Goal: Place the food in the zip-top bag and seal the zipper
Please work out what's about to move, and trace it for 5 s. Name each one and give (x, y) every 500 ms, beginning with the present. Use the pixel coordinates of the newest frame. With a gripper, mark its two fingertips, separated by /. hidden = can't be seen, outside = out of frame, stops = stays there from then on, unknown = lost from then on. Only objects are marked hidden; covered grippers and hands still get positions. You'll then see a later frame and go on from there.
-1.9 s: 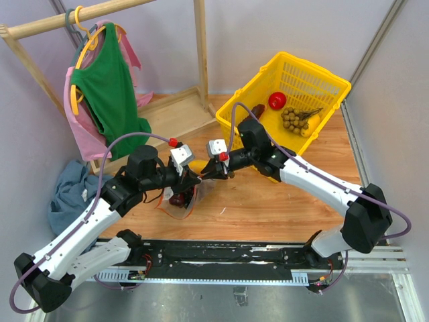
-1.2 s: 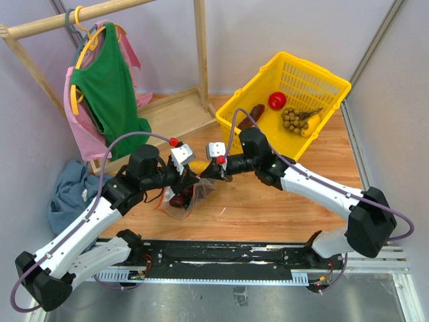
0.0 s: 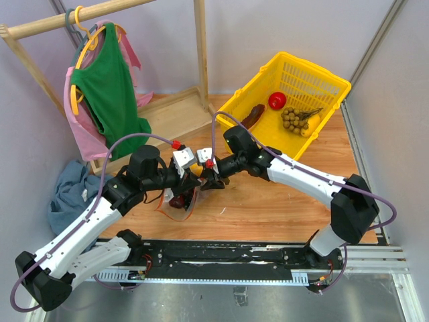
robot's right gripper: (200, 190)/(198, 181) (197, 186)/(197, 186) (197, 181)/(197, 180) (200, 172)/(200, 172) (204, 178)/(203, 170) (201, 180)/(199, 174) (199, 182)/(198, 180) (199, 178)/(199, 177) (199, 168)/(199, 167) (199, 191)/(198, 178) (193, 187)/(193, 187)

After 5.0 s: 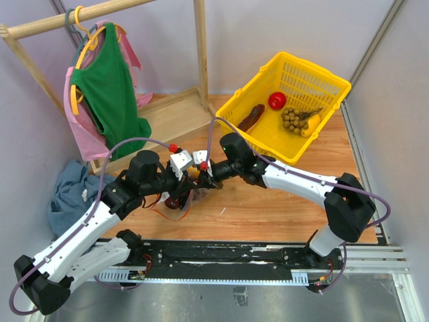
clear zip-top bag with food: (188, 190) (187, 184) (186, 184) (186, 185) (186, 184) (185, 182) (204, 191) (201, 192) stops
robot's left gripper: (196, 185)/(196, 185) (197, 179)/(197, 180) (195, 175)/(195, 176) (195, 179)/(196, 179) (196, 180)/(196, 180) (197, 179)/(197, 180) (203, 174)/(203, 174) (203, 174)/(204, 175) (202, 172)/(202, 173) (204, 177)/(204, 177) (206, 180)/(206, 181)
robot's right gripper: (193, 187)/(193, 187) (197, 178)/(197, 177) (199, 171)/(199, 170) (200, 175)/(199, 168) (197, 183)/(195, 175) (192, 184)/(192, 184) (204, 175)/(204, 175) (206, 170)/(206, 169) (208, 166)/(208, 165) (207, 174)/(208, 165) (206, 188)/(205, 174)

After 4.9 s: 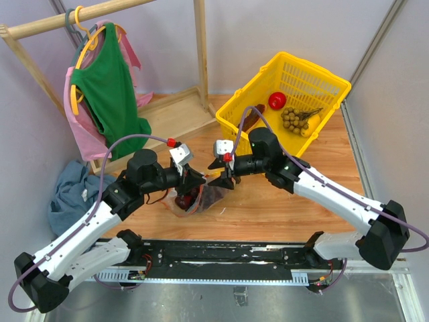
robot's left gripper: (205, 179)/(205, 180) (206, 181)/(206, 181) (203, 177)/(203, 178) (199, 173)/(200, 174) (200, 175)/(201, 175) (202, 176)/(202, 177) (201, 173)/(202, 174) (198, 176)/(198, 177) (199, 178)/(200, 178) (196, 176)/(196, 176) (199, 178)/(199, 179)
robot's right gripper: (208, 184)/(208, 169) (202, 185)/(202, 184) (202, 179)/(202, 179) (203, 171)/(203, 171) (203, 170)/(204, 164) (204, 173)/(204, 172) (212, 166)/(212, 166) (215, 167)/(217, 160) (204, 176)/(204, 170) (212, 169)/(212, 168) (207, 177)/(207, 168)

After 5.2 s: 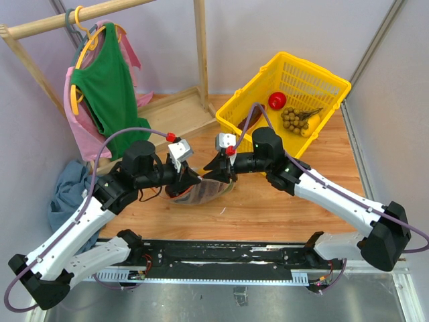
clear zip-top bag with food: (199, 186) (200, 186) (196, 181) (194, 177) (194, 179) (192, 182) (191, 184) (200, 181) (212, 172) (213, 168) (209, 167)
robot's left gripper: (200, 179)/(201, 180) (199, 176)/(200, 176) (198, 167)/(198, 167) (191, 165)/(192, 166) (193, 169)/(193, 169) (196, 172)/(196, 172) (196, 169)/(196, 170) (195, 169)/(195, 169) (187, 169)/(188, 170) (182, 167)/(182, 167) (177, 156)/(178, 156)
robot's right gripper: (203, 176)/(203, 170) (202, 173)/(202, 172) (205, 159)/(205, 158) (223, 143)/(224, 143) (207, 158)/(212, 146) (198, 174)/(198, 168) (203, 165)/(203, 165) (219, 153)/(219, 152) (240, 143)/(240, 142) (248, 139)/(248, 139) (234, 131)/(235, 131)

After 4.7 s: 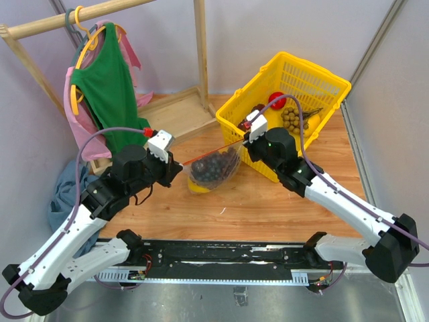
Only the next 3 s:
clear zip-top bag with food: (213, 168) (206, 166) (206, 174) (212, 186) (206, 181) (198, 181) (198, 181)
robot's left gripper: (180, 165)/(181, 166) (174, 149)/(175, 150) (177, 169)/(177, 169) (184, 175)/(184, 176) (167, 167)/(177, 166) (124, 159)/(146, 157) (127, 166)/(149, 167)
robot's right gripper: (246, 140)/(246, 139) (227, 124)/(227, 124) (236, 148)/(236, 148) (235, 151)/(235, 150) (230, 144)/(246, 130) (276, 146)/(305, 136) (296, 151)/(327, 147)

